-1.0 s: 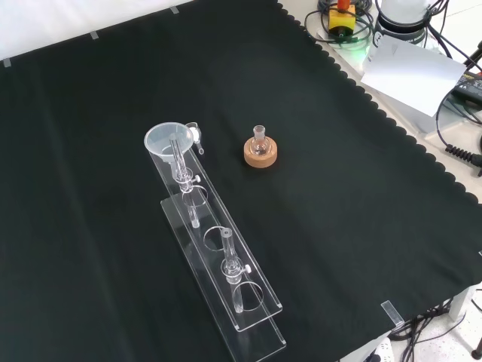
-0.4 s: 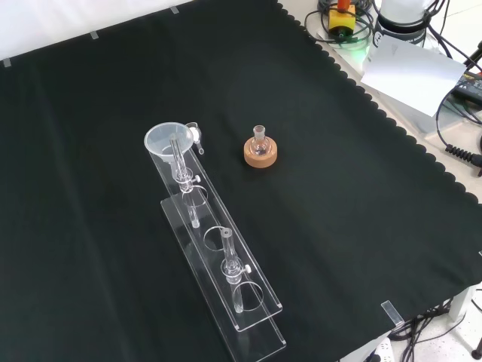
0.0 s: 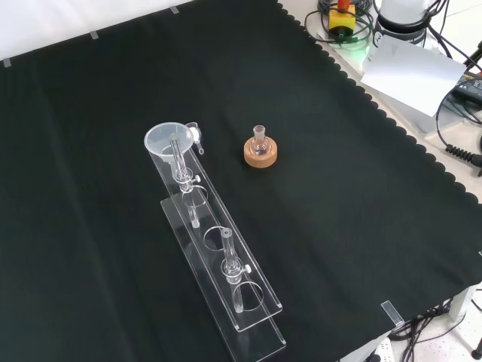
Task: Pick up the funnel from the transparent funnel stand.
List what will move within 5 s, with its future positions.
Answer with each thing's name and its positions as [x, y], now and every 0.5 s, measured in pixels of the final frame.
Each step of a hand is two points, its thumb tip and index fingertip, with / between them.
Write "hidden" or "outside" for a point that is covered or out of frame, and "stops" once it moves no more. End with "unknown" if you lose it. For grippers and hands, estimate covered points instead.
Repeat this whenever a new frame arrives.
white five-fingered robot hand: outside outside outside [205, 45]/[154, 42] [212, 66]/[151, 58] [210, 96]/[143, 90] [214, 113]/[143, 112] [218, 131]/[143, 135] [219, 134]/[140, 145] [216, 138]/[138, 153] [213, 140]/[136, 156]

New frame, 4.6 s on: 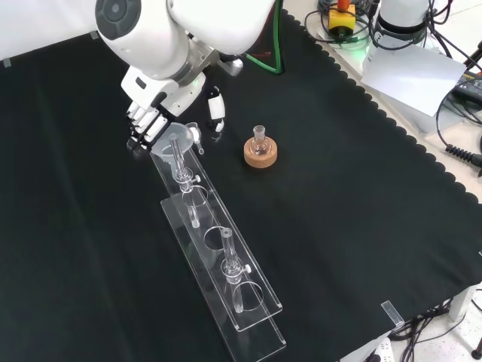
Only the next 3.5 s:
translucent plastic funnel: [169, 146] [169, 146] [169, 146] [173, 144] [176, 137] [177, 106] [186, 75] [221, 66]
white five-fingered robot hand: [215, 139]/[137, 155] [212, 140]/[136, 156] [209, 142]/[135, 158] [205, 142]/[139, 156] [206, 135]/[144, 144] [209, 105]/[142, 110] [220, 75]/[149, 76] [253, 63]/[185, 68]

